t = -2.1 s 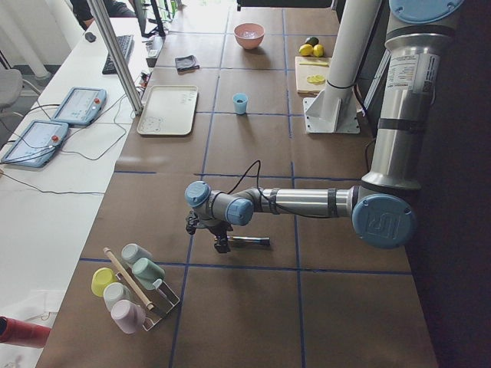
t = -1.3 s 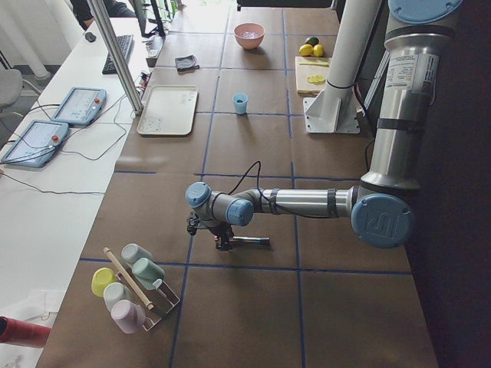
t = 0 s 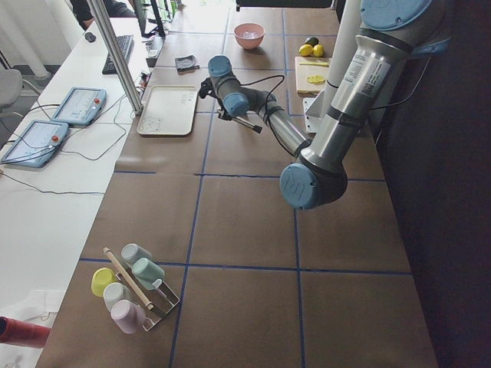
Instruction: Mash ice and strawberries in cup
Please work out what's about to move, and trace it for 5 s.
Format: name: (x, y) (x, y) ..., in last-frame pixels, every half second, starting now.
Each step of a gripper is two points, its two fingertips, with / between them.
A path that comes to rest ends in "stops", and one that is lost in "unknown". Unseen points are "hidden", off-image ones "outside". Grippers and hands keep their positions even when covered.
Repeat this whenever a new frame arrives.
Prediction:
steel muddler with black tip: (242, 122) (240, 101) (239, 80) (239, 77) (239, 76) (241, 74) (242, 72) (241, 70) (239, 68) (238, 113) (238, 162)
robot's left gripper: (228, 123)/(231, 118) (226, 84)/(230, 80) (232, 70)/(236, 66) (233, 68)/(237, 65) (233, 74)/(237, 71) (236, 77)/(240, 74) (237, 74)/(241, 71) (238, 57)/(242, 54) (232, 60)/(235, 58) (215, 99)/(219, 96) (213, 151)/(215, 146)

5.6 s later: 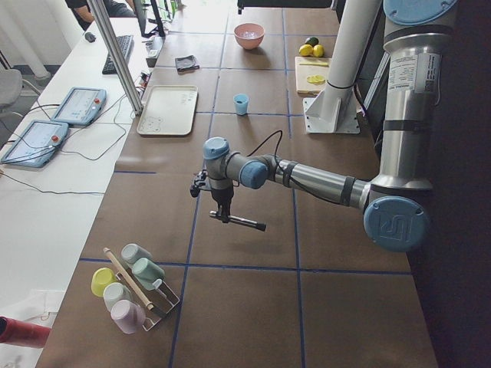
steel muddler with black tip: (238, 221) (239, 229) (240, 237) (240, 243) stops
robot's left gripper: (227, 224)/(228, 219) (227, 247)/(228, 241) (229, 246)/(230, 240) (229, 247)/(230, 238) (218, 238)/(222, 218) (207, 231)/(212, 207) (202, 241)/(209, 216) stops
robot's right gripper: (240, 16)/(243, 12) (240, 16)/(243, 12) (240, 16)/(243, 12) (240, 16)/(243, 12) (241, 16)/(243, 12) (244, 14)/(246, 9) (251, 6)/(251, 0) (253, 6)/(252, 0) (252, 6)/(252, 0) (252, 6)/(251, 0) (247, 5)/outside

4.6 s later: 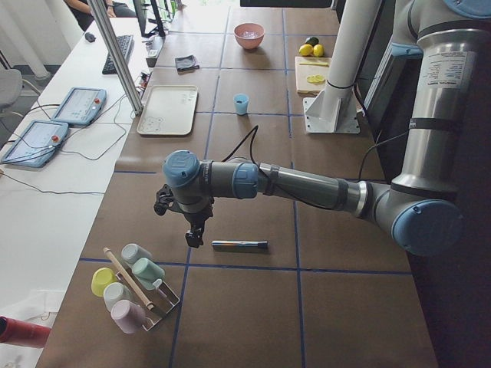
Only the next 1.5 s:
robot's left gripper: (201, 243)/(210, 218) (201, 242)/(210, 216) (208, 241)/(217, 216) (216, 244)/(224, 218)

